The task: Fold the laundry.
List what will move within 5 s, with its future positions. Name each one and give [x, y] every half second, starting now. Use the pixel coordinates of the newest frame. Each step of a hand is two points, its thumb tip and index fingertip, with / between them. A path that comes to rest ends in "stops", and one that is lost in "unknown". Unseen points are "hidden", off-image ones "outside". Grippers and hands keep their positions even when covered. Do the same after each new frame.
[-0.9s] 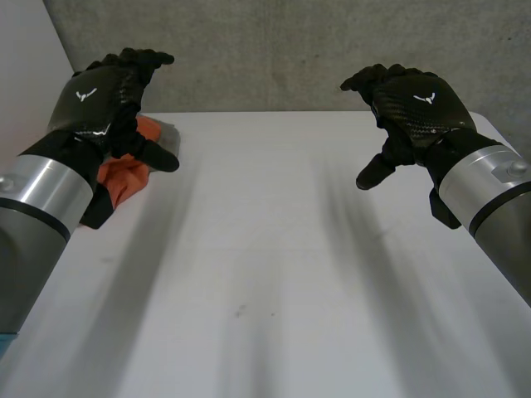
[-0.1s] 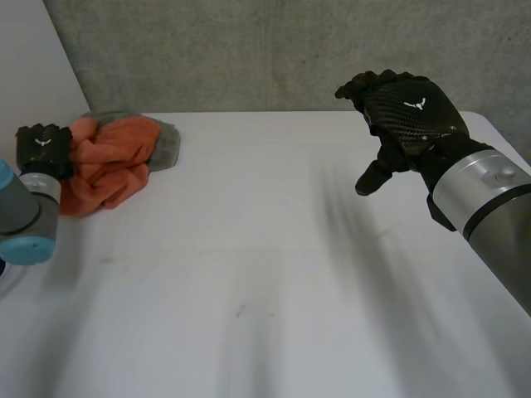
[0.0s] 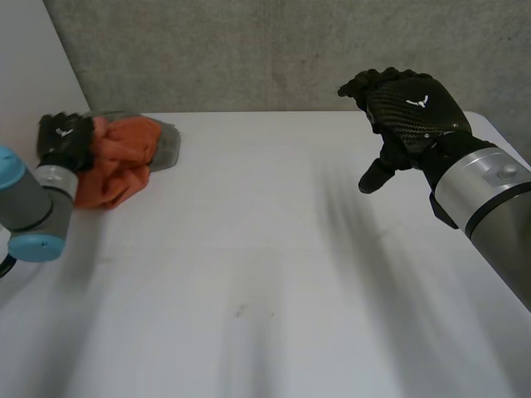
orange towel: [108, 162] [197, 217] [222, 247] [220, 248] [230, 245] [244, 249] [247, 253] [258, 247] [267, 243] stops
left robot hand: [91, 161]/[92, 125] [237, 213]/[249, 161] [162, 207]/[181, 143] [185, 228]/[200, 189] [286, 256]/[312, 214] [258, 250]/[291, 184] [185, 303]/[212, 243] [185, 324]/[206, 274] [187, 302]/[204, 253] [154, 308]/[173, 260] [177, 305]/[196, 264]
right robot hand: [363, 188]/[340, 92] [381, 186]/[359, 95] [359, 249]/[322, 172] [333, 284]/[296, 211] [369, 253]/[342, 183] [393, 256]/[364, 186] [360, 286]/[337, 246] [384, 240]/[373, 221] [424, 201]/[417, 148] [389, 276]/[354, 206] [327, 307]/[293, 252]

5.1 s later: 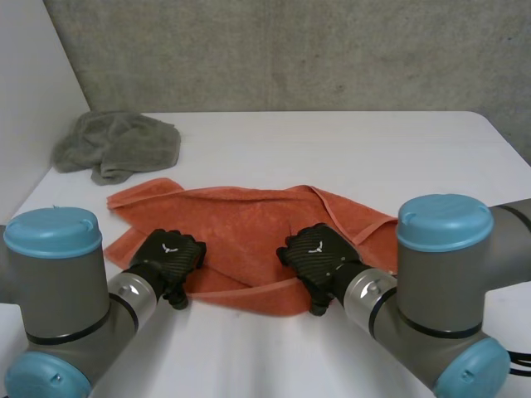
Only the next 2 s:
orange towel: [267, 244] [261, 233] [261, 231] [237, 213] [239, 246]
left robot hand: [181, 305]/[200, 265] [186, 309]/[207, 250] [179, 259]/[187, 235] [140, 151]/[146, 122] [161, 175]/[170, 152]
right robot hand: [317, 312]/[283, 260] [317, 256]/[288, 219] [324, 250]/[305, 221] [354, 201]/[339, 165] [363, 232]/[348, 177]

